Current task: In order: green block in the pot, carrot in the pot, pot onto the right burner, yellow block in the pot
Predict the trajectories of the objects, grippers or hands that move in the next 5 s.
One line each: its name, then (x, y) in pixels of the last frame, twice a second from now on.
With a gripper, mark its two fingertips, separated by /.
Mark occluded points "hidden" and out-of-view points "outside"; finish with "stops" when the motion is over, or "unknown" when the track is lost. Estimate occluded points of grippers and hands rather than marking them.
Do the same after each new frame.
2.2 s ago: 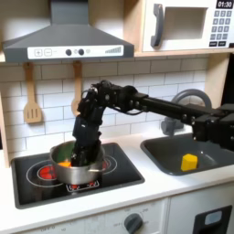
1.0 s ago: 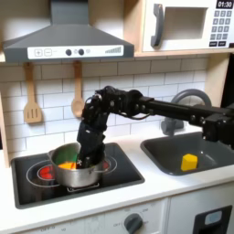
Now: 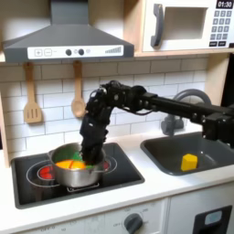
silver pot: (77, 165) (77, 165) (77, 165) (77, 165) (83, 165) (90, 164) (97, 163) (106, 161) (114, 159) (116, 159) (116, 159)
orange toy carrot: (73, 166) (73, 166) (73, 166) (73, 166) (79, 166) (88, 166) (96, 165) (105, 163) (113, 161) (116, 161) (116, 161)
green block: (80, 159) (80, 159) (80, 159) (80, 159) (84, 159) (88, 158) (93, 158) (101, 156) (109, 154) stops
gripper: (88, 161)/(89, 161) (87, 155)/(87, 155) (86, 158)/(93, 153) (92, 161)/(93, 161) (99, 158)/(99, 158) (105, 154)/(105, 154) (111, 152)/(111, 152) (119, 150)/(119, 150) (126, 152)/(126, 152) (127, 150)/(127, 150) (129, 134)/(129, 134)

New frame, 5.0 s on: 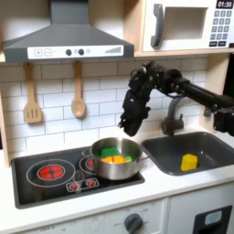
gripper: (129, 134)/(129, 134) (141, 126)/(141, 126) (160, 127)/(160, 127) (180, 136)/(180, 136) (190, 143)/(190, 143) (183, 150)/(192, 149) (179, 150)/(196, 147) (182, 152)/(198, 151) (180, 155)/(197, 155) (179, 158)/(195, 157) (178, 160)/(195, 159)

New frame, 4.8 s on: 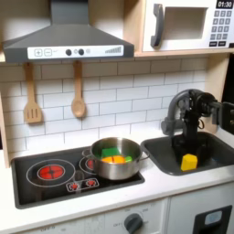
yellow block: (189, 162) (190, 162) (191, 162) (191, 161) (193, 156) (193, 149) (190, 137) (186, 126) (178, 118) (160, 115) (141, 114)
gripper: (178, 159)/(195, 158) (182, 162)/(199, 162) (183, 163)/(197, 164) (184, 164)/(196, 164) (184, 163)/(196, 163) (187, 149)/(199, 149) (188, 134)/(201, 134) (183, 123)/(195, 121) (173, 116)/(185, 115) (152, 113)/(163, 112) (136, 112)/(147, 110)

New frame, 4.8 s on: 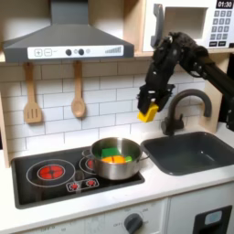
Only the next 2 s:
yellow block: (148, 112) (131, 118) (124, 129) (120, 138) (113, 146)
gripper: (143, 111)/(154, 109) (127, 116)/(137, 114) (119, 129)/(129, 127) (115, 136)/(125, 134) (113, 136)/(126, 132)

